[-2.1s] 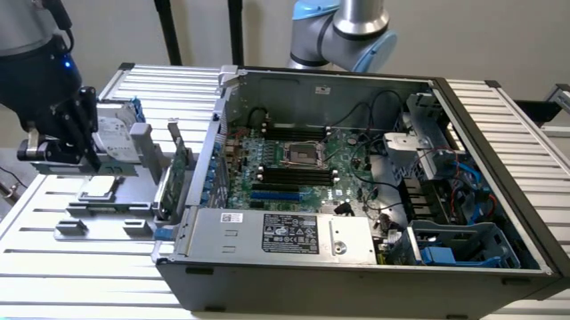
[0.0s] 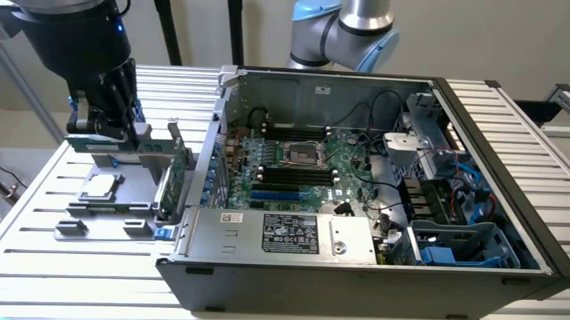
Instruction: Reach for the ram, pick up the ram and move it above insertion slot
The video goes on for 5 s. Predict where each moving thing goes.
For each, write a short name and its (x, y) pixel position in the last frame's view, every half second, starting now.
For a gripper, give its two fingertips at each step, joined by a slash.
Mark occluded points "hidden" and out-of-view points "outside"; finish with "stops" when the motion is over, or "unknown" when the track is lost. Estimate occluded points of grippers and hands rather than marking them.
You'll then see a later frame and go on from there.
green RAM module: (121, 145) (134, 143) (150, 142) (167, 140) (183, 139) (199, 138) (214, 136) (226, 133) (236, 129) (246, 125) (257, 121)
gripper: (141, 143)/(141, 145) (154, 139)/(154, 141) (170, 136)/(170, 138) (186, 134)/(187, 136) (202, 131)/(202, 133) (217, 129)/(218, 131) (232, 126)/(232, 128) (241, 122)/(241, 124) (248, 116)/(249, 118) (256, 112)/(256, 113) (265, 107)/(265, 109)

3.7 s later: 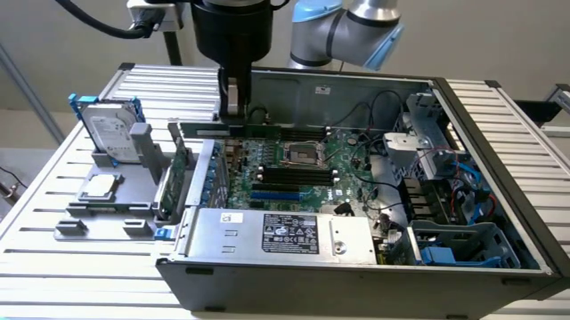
green RAM module: (231, 132) (240, 127) (251, 123) (262, 119) (276, 117) (289, 117) (294, 117) stops
gripper: (244, 120)/(244, 122) (251, 114)/(252, 116) (259, 110)/(260, 112) (269, 106)/(270, 108) (283, 103)/(283, 105) (295, 102)/(296, 104) (298, 102)/(299, 104) stops

